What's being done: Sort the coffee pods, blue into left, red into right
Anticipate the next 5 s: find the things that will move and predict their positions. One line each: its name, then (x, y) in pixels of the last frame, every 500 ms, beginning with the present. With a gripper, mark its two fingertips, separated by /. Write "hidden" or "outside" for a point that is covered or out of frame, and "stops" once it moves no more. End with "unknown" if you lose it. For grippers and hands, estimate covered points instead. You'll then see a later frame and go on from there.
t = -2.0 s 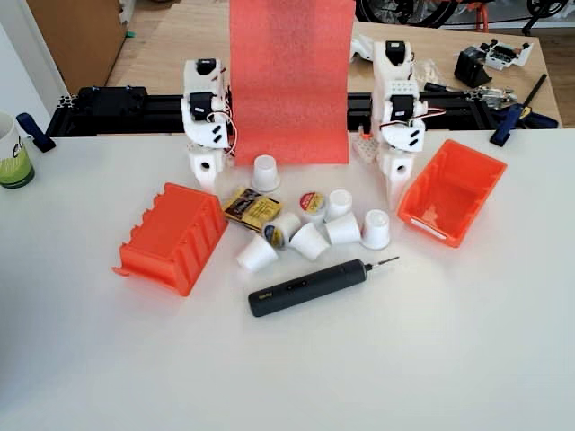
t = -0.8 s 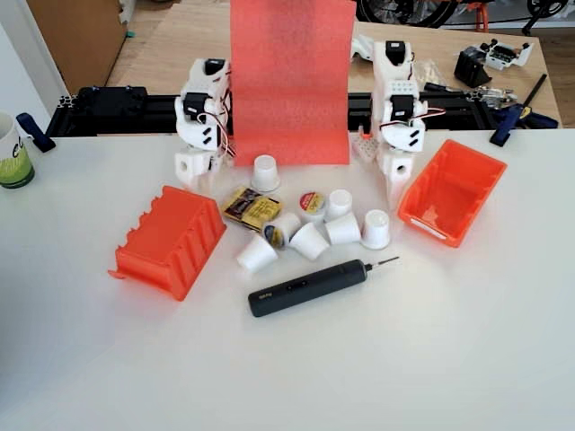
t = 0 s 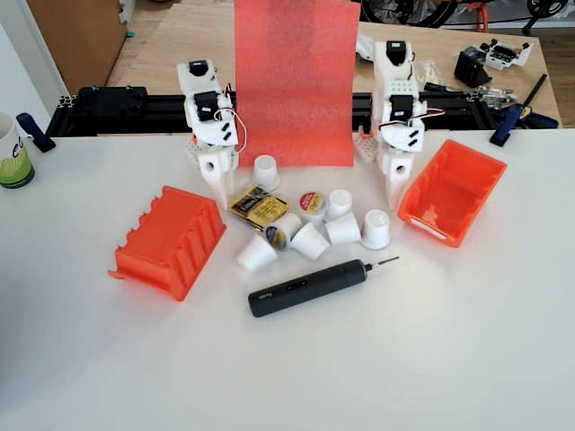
orange plastic bin: (169, 242) (169, 242) (169, 242) (169, 242) (169, 242) (169, 242) (169, 242) (169, 242) (174, 241) (186, 238) (197, 231)
left gripper: (224, 208)/(226, 204) (224, 207)/(226, 203) (217, 207)/(220, 203) (214, 191)/(217, 188) (218, 174)/(221, 171) (191, 185)/(203, 174) (163, 193)/(180, 183) (135, 201)/(156, 195) (130, 205)/(151, 201) (160, 204)/(172, 198) (160, 196)/(175, 191)
right gripper: (392, 209)/(389, 205) (389, 209)/(386, 205) (388, 210)/(385, 206) (380, 174)/(377, 169) (329, 193)/(307, 164) (293, 205)/(268, 176) (263, 213)/(243, 185) (234, 221)/(221, 192) (220, 223)/(209, 193) (226, 217)/(211, 184) (226, 203)/(212, 176)

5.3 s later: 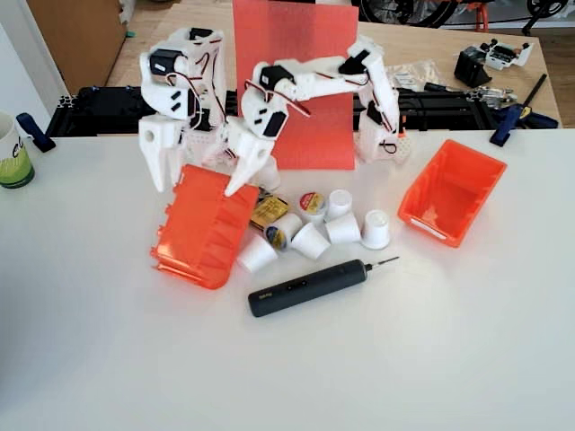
orange plastic bin: (204, 226) (205, 232) (207, 237) (207, 237) (207, 237) (207, 237) (206, 237) (206, 237) (206, 237) (205, 238) (201, 242)
blue-lidded coffee pod: (282, 232) (283, 233) (284, 233) (284, 233) (285, 233) (285, 233) (287, 233) (302, 228) (319, 222) stops
white coffee pod: (310, 242) (311, 242) (313, 243) (313, 243) (313, 243) (313, 243) (313, 243) (317, 245) (321, 248) stops
red-lidded coffee pod: (312, 207) (312, 207) (312, 207) (312, 207) (312, 207) (312, 207) (312, 207) (315, 202) (320, 196) stops
left gripper: (161, 191)/(176, 187) (150, 166)/(166, 162) (138, 141)/(155, 136) (155, 182)/(170, 177) (158, 180)/(172, 174) (161, 178)/(174, 172) (157, 183)/(171, 177) (156, 193)/(170, 187) (160, 201)/(173, 195) (163, 204)/(174, 197) (169, 207)/(180, 201)
right gripper: (226, 194)/(212, 171) (247, 182)/(226, 154) (267, 171)/(239, 137) (270, 246)/(244, 213) (267, 236)/(259, 222) (303, 201)/(302, 195) (298, 217)/(294, 208) (280, 238)/(277, 224) (278, 235)/(279, 219) (261, 244)/(262, 228) (252, 235)/(252, 215)

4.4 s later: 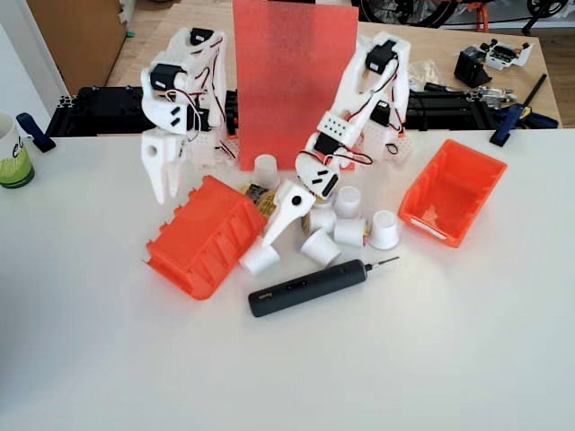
orange plastic bin: (206, 237) (202, 242) (197, 246) (195, 249) (195, 249) (195, 249) (188, 253) (183, 253) (179, 250) (177, 275) (176, 318)
white coffee pod: (260, 256) (259, 255) (258, 255) (257, 254) (257, 254) (258, 256) (259, 255) (258, 254) (258, 254) (270, 244) (291, 226)
left gripper: (162, 203)/(173, 197) (168, 206)/(179, 200) (174, 210)/(184, 204) (170, 207)/(181, 202) (151, 196)/(167, 189) (154, 195)/(169, 188) (155, 196)/(171, 189) (155, 196)/(170, 189) (154, 196)/(169, 189) (151, 201)/(167, 195) (146, 208)/(163, 204)
right gripper: (263, 246)/(264, 231) (254, 237)/(254, 217) (245, 227)/(244, 204) (246, 224)/(244, 196) (260, 228)/(258, 196) (244, 231)/(244, 202) (237, 232)/(237, 209) (230, 231)/(231, 209) (219, 222)/(222, 204) (223, 223)/(221, 208) (238, 234)/(226, 218)

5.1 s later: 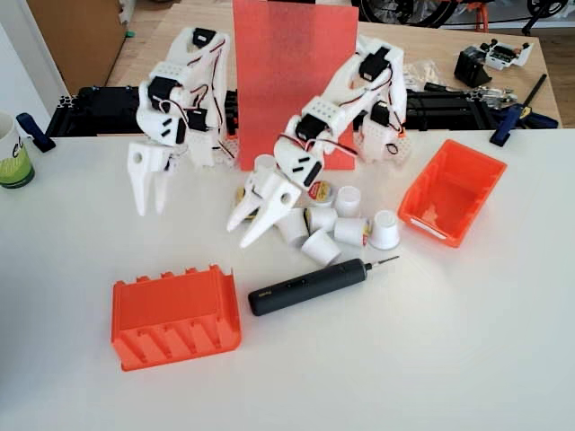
orange plastic bin: (176, 318) (176, 318) (175, 318) (164, 320) (148, 324) (147, 324) (140, 327) (130, 333) (122, 337) stops
left gripper: (142, 215)/(159, 213) (144, 218)/(163, 216) (146, 220)/(166, 217) (147, 220)/(166, 216) (147, 219)/(166, 215) (147, 218)/(166, 215) (147, 217)/(165, 214) (147, 216)/(165, 212) (146, 218)/(164, 215) (142, 231)/(161, 228) (158, 224)/(177, 221)
right gripper: (242, 246)/(228, 229) (251, 271)/(249, 258) (241, 284)/(251, 276) (209, 283)/(226, 281) (190, 284)/(210, 286) (181, 279)/(205, 284) (175, 276)/(195, 283) (171, 275)/(182, 282) (168, 274)/(171, 282) (167, 276)/(171, 279) (225, 240)/(226, 237)

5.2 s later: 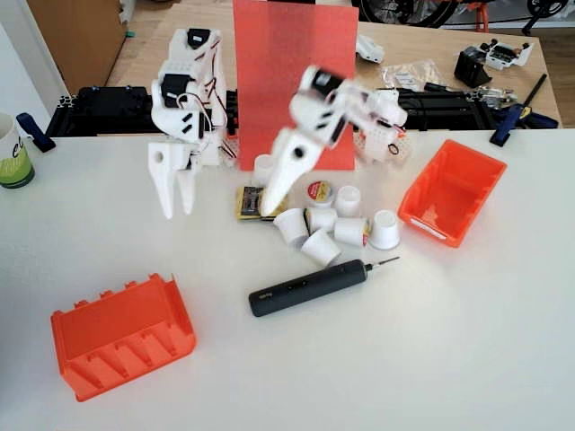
orange plastic bin: (122, 337) (122, 337) (122, 337) (122, 337) (118, 339) (113, 341) (110, 344) (116, 354) (134, 351) (144, 333) (140, 326)
left gripper: (169, 218)/(188, 214) (176, 241)/(194, 239) (183, 265)/(200, 264) (177, 283)/(195, 283) (166, 296)/(183, 297) (161, 300)/(173, 302) (160, 301)/(169, 302) (160, 301)/(167, 300) (166, 293)/(173, 291) (172, 274)/(180, 271) (164, 266)/(173, 263)
right gripper: (264, 215)/(262, 209) (311, 203)/(304, 201) (358, 191)/(346, 193) (380, 182)/(366, 185) (382, 178)/(368, 180) (382, 177)/(368, 180) (382, 177)/(368, 180) (382, 177)/(368, 179) (381, 176)/(368, 179) (379, 174)/(367, 177) (378, 168)/(366, 171)

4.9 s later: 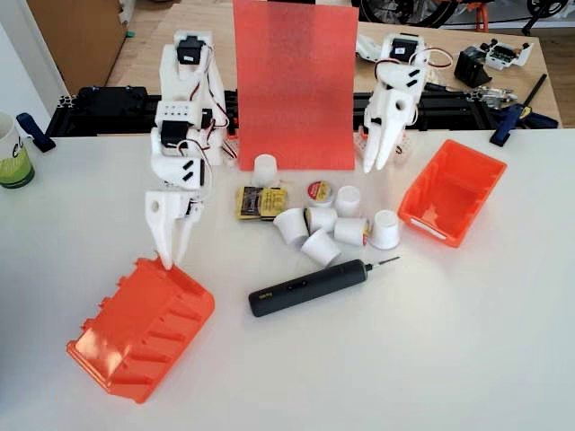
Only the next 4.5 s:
orange plastic bin: (141, 329) (137, 315) (156, 279) (179, 243) (198, 216) (190, 227) (165, 282) (140, 327) stops
left gripper: (168, 268)/(177, 266) (147, 256)/(156, 253) (157, 224)/(165, 221) (171, 192)/(178, 189) (184, 167)/(191, 164) (179, 162)/(191, 160) (161, 173)/(186, 175) (154, 187)/(184, 190) (150, 247)/(172, 252) (153, 275)/(167, 277)
right gripper: (378, 168)/(367, 171) (377, 167)/(365, 170) (377, 166)/(365, 169) (378, 165)/(365, 169) (378, 164)/(366, 169) (378, 166)/(365, 171) (377, 171)/(364, 175) (376, 179)/(362, 183) stops

